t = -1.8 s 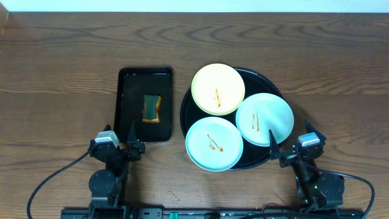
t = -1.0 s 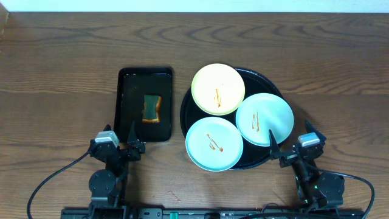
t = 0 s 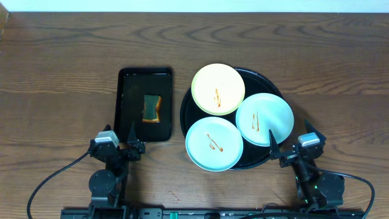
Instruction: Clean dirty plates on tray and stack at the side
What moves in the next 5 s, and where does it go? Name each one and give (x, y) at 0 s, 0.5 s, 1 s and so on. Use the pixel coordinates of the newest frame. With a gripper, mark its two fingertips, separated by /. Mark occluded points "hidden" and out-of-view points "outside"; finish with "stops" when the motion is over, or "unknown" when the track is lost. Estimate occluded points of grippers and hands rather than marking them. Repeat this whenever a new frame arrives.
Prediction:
robot's left gripper: (110, 127)/(133, 123) (110, 127)/(133, 123) (110, 127)/(134, 123) (113, 133)/(137, 129) (109, 127)/(134, 122) (107, 133)/(133, 127) (109, 118)/(135, 113) (126, 105)/(146, 102) (136, 107)/(154, 106) (141, 109)/(154, 108) (148, 109)/(153, 109)
robot's right gripper: (270, 130)/(303, 121) (270, 130)/(303, 121) (271, 130)/(303, 121) (271, 131)/(302, 125) (274, 123)/(306, 120) (272, 119)/(304, 115) (271, 116)/(302, 112) (269, 117)/(300, 114) (268, 118)/(298, 115) stops

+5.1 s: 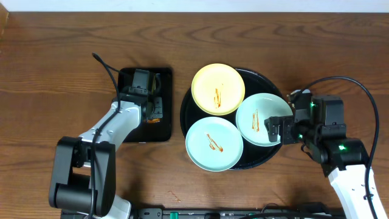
green and orange sponge: (152, 109) (151, 110) (151, 114) (151, 114) (151, 114) (151, 114) (151, 114) (151, 115) (161, 109) (192, 129) (223, 148)
robot's left gripper: (149, 109)/(152, 109) (146, 110)/(147, 109) (146, 113)/(147, 113) (146, 114)/(147, 114) (146, 114)/(147, 114) (146, 114)/(147, 114) (146, 114)/(147, 114) (147, 115)/(148, 114) (157, 109)/(158, 109) (202, 125)/(203, 125) (222, 147)/(223, 147)
robot's right gripper: (265, 122)/(295, 119) (262, 124)/(280, 121) (249, 134)/(264, 133) (242, 144)/(253, 145) (239, 147)/(247, 148) (239, 147)/(245, 148) (239, 147)/(244, 148) (238, 145)/(238, 145) stops

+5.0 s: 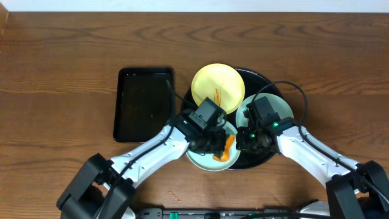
green and orange sponge: (223, 148) (219, 142) (200, 133) (179, 114) (148, 116) (146, 119) stops
light blue plate: (211, 144) (212, 142) (212, 143) (212, 144) (207, 146) (216, 135) (233, 117) (235, 101) (257, 98) (285, 97) (316, 106)
robot's left gripper: (222, 147)/(223, 147) (214, 142)/(215, 142) (195, 133)/(196, 133) (172, 116)/(173, 116) (142, 114)/(144, 113) (141, 118)/(142, 117) stops
robot's right gripper: (238, 144)/(238, 144) (239, 144)/(239, 144) (239, 145)/(239, 145) (237, 145)/(242, 146) (234, 144)/(234, 144) (241, 131)/(241, 131) (265, 106)/(265, 106) (253, 91)/(253, 91) (254, 89)/(254, 89) (296, 88)/(296, 88) (350, 109)/(350, 109)

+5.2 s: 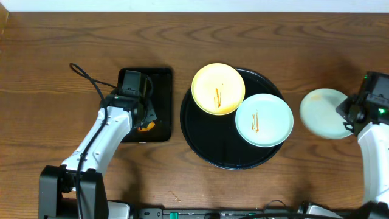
green and orange sponge: (146, 119) (146, 119) (146, 119) (158, 116) (174, 112) (190, 108) (216, 116) (247, 128) (260, 138) (250, 129) (237, 122)
light blue plate: (328, 114) (335, 114) (337, 114) stops
light blue plate: (264, 120) (264, 120) (264, 120) (262, 121) (259, 124) (257, 126) stops
robot's left gripper: (141, 117)/(142, 117) (141, 117)/(142, 117) (141, 117)/(142, 117) (141, 117)/(142, 117) (141, 117)/(142, 117) (168, 104)/(169, 104) (225, 110)/(226, 111) (250, 128)/(251, 128) (261, 139)/(262, 139) (246, 127)/(247, 127) (232, 122)/(233, 122)
robot's right gripper: (358, 114)/(358, 114) (349, 114)/(349, 114) (307, 117)/(313, 121) (285, 128)/(291, 130) (285, 131)/(285, 131) (283, 133)/(283, 133) (280, 134)/(280, 134) stops

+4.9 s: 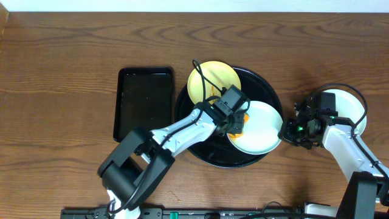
green and orange sponge: (239, 125) (221, 105) (182, 109) (158, 102) (157, 102) stops
light blue plate: (255, 128) (254, 128) (258, 127) (281, 110) (279, 108) (278, 105) (295, 99) (331, 106) (331, 113) (334, 113) (337, 114)
robot's left gripper: (234, 123)/(235, 123) (217, 108)/(218, 108) (176, 105)/(177, 105) (153, 99)/(154, 99) (149, 99)/(150, 98) stops
robot's right gripper: (279, 135)/(279, 135) (279, 135)/(279, 135) (285, 132)/(285, 132) (310, 114)/(310, 114) (296, 106)/(296, 106) (301, 100)/(301, 100) (325, 102)/(325, 102) (360, 119)/(360, 119) (357, 123)/(361, 126) (320, 104)/(327, 109) (270, 87)/(285, 88)

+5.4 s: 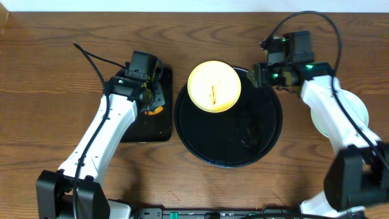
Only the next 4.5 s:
green and orange sponge: (154, 103) (159, 102) (165, 101) (175, 102) (201, 112) (226, 122) (222, 124) (222, 118) (224, 121) (226, 124)
yellow plate: (214, 86) (217, 95) (220, 104) (223, 112) (223, 115) (223, 117) stops
robot's left gripper: (149, 100)/(150, 100) (149, 100)/(150, 100) (149, 100)/(150, 100) (177, 100)/(178, 100) (212, 112)/(213, 112) (230, 124)/(231, 124) (218, 123)/(219, 123) (216, 115)/(217, 115) (225, 120)/(226, 120) (220, 126)/(221, 126)
robot's right gripper: (249, 74)/(262, 72) (237, 84)/(245, 84) (241, 96)/(241, 96) (249, 108)/(249, 108) (248, 114)/(248, 114) stops

